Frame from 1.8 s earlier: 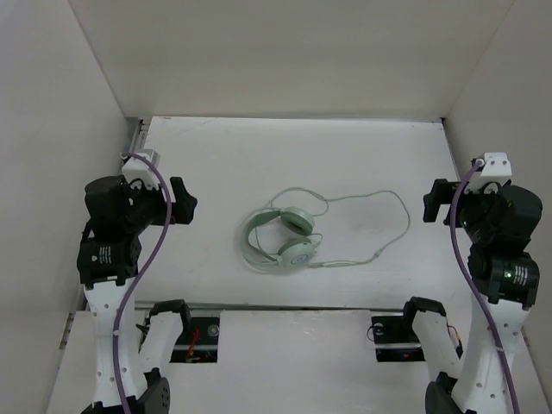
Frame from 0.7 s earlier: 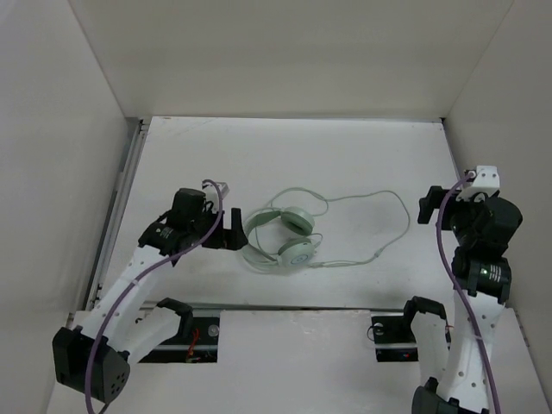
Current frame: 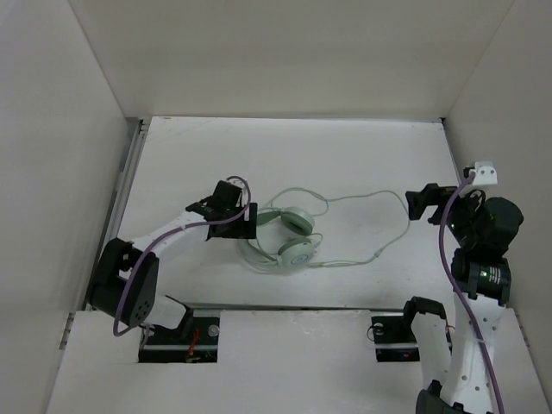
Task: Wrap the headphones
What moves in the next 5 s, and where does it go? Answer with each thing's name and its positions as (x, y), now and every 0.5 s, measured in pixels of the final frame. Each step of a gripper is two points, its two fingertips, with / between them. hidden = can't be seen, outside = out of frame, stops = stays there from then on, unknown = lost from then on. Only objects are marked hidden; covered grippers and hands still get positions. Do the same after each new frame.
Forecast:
mint green wired headphones: (285, 237) (290, 237) (295, 235) (298, 234) (303, 238) (301, 224) (281, 161) (258, 108) (243, 87) (230, 72) (204, 44)
robot's left gripper: (231, 233)/(253, 234) (245, 231)/(257, 232) (255, 229)/(262, 229) (255, 231)/(267, 232) (264, 236)/(265, 236) (261, 226)/(262, 226) (248, 141)/(249, 141) (204, 74)/(205, 75) (189, 73)/(190, 73) (174, 56)/(175, 56) (147, 40)/(147, 40)
robot's right gripper: (408, 189)/(441, 188) (407, 187)/(440, 185) (408, 186)/(441, 184) (410, 186)/(443, 184) (415, 185)/(449, 183) (408, 187)/(442, 184) (374, 189)/(402, 175) (305, 191)/(325, 164) (278, 141)/(304, 116) (255, 133)/(279, 115) (239, 198)/(244, 190)

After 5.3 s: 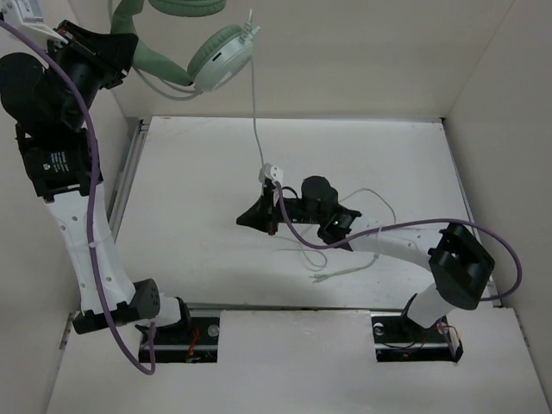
mint green wired headphones: (190, 31) (191, 66) (217, 104) (266, 155) (283, 182) (290, 184) (300, 156) (311, 124) (306, 100) (289, 67) (266, 43)
robot's left gripper: (131, 33)/(132, 32) (136, 71)/(137, 71) (165, 103)/(166, 102) (232, 141)/(233, 141) (241, 153)/(241, 154) (252, 148)/(253, 149) (252, 120)/(253, 121) (267, 93)/(268, 93) (265, 79)/(265, 79) (235, 48)/(236, 48) (212, 37)/(213, 36)
robot's right gripper: (238, 220)/(238, 220) (298, 154)/(298, 154) (295, 114)/(295, 114) (267, 95)/(267, 95) (294, 85)/(294, 85) (304, 98)/(304, 98) (312, 109)/(313, 109) (307, 126)/(307, 126) (287, 133)/(287, 132) (262, 195)/(262, 195) (250, 208)/(250, 207)

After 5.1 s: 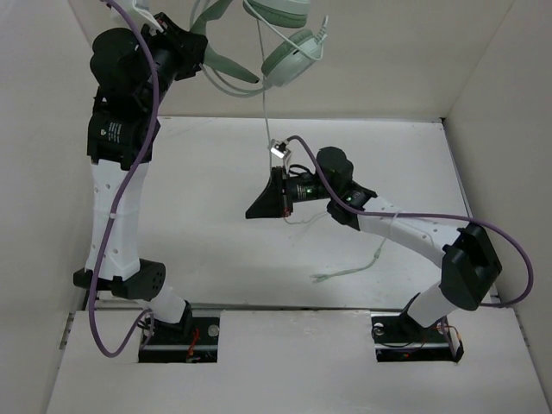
mint green wired headphones: (260, 38) (255, 78) (257, 117) (274, 151) (289, 159) (298, 159) (304, 127) (290, 76) (255, 36) (240, 43) (244, 96)
robot's left gripper: (203, 35)/(204, 35) (192, 58)/(193, 58) (200, 92)/(201, 92) (233, 125)/(234, 126) (247, 130)/(248, 130) (255, 121)/(256, 121) (259, 89)/(260, 90) (235, 41)/(236, 41) (184, 17)/(185, 17) (173, 27)/(175, 26) (193, 84)/(194, 85)
robot's right gripper: (246, 215)/(246, 215) (243, 220)/(243, 220) (271, 168)/(271, 168) (305, 103)/(305, 103) (323, 87)/(323, 87) (314, 113)/(315, 112) (289, 143)/(289, 142) (257, 193)/(256, 192) (250, 217)/(249, 216) (248, 228)/(248, 228) (260, 183)/(260, 183)

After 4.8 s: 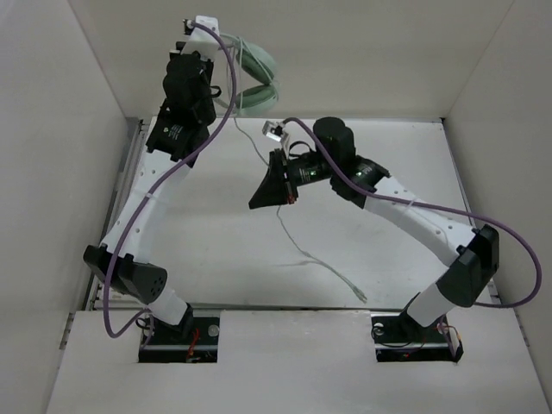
mint green wired headphones: (240, 76) (252, 132) (276, 157) (290, 155) (306, 133) (289, 86) (251, 59) (247, 71) (269, 142) (274, 167) (284, 177)
robot's left gripper: (184, 59)/(186, 59) (208, 103)/(208, 103) (237, 134)/(238, 134) (249, 122)/(250, 122) (262, 97)/(263, 97) (234, 61)/(235, 61) (188, 43)/(190, 43) (192, 57)/(193, 57) (227, 113)/(228, 113) (244, 137)/(245, 138) (251, 150)/(252, 151)
robot's right gripper: (250, 205)/(250, 205) (283, 159)/(283, 159) (311, 99)/(311, 99) (322, 110)/(323, 109) (294, 136)/(295, 134) (270, 192)/(270, 191) (255, 217)/(254, 216) (248, 208)/(248, 207) (286, 174)/(287, 171) (310, 139)/(311, 136) (307, 141)/(307, 136)

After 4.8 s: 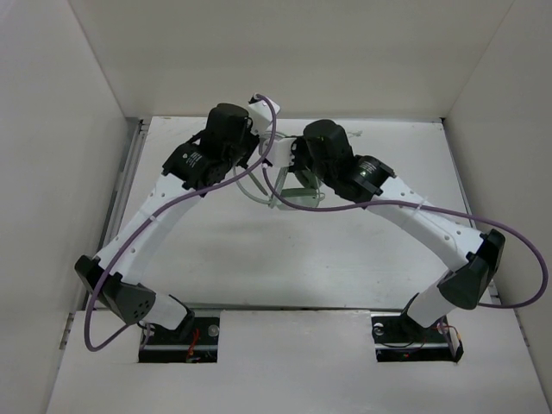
mint green wired headphones: (280, 172) (289, 186) (285, 194) (284, 185) (292, 195) (298, 194) (299, 190) stops
robot's left gripper: (247, 144)/(248, 145) (256, 160)/(257, 161) (253, 163)/(254, 164) (248, 159)/(249, 159) (254, 176)/(255, 176) (266, 185)/(266, 185) (263, 195)/(264, 195) (262, 183)/(272, 182) (246, 178)/(263, 175) (141, 159)/(178, 159) (107, 226)/(140, 217)
robot's right gripper: (307, 136)/(308, 133) (309, 147)/(310, 141) (328, 152)/(329, 146) (340, 165)/(341, 159) (348, 166)/(351, 160) (355, 165)/(358, 160) (364, 167)/(367, 162) (370, 168)/(374, 164) (380, 172)/(385, 168) (452, 192)/(489, 199) (455, 221)/(491, 235)

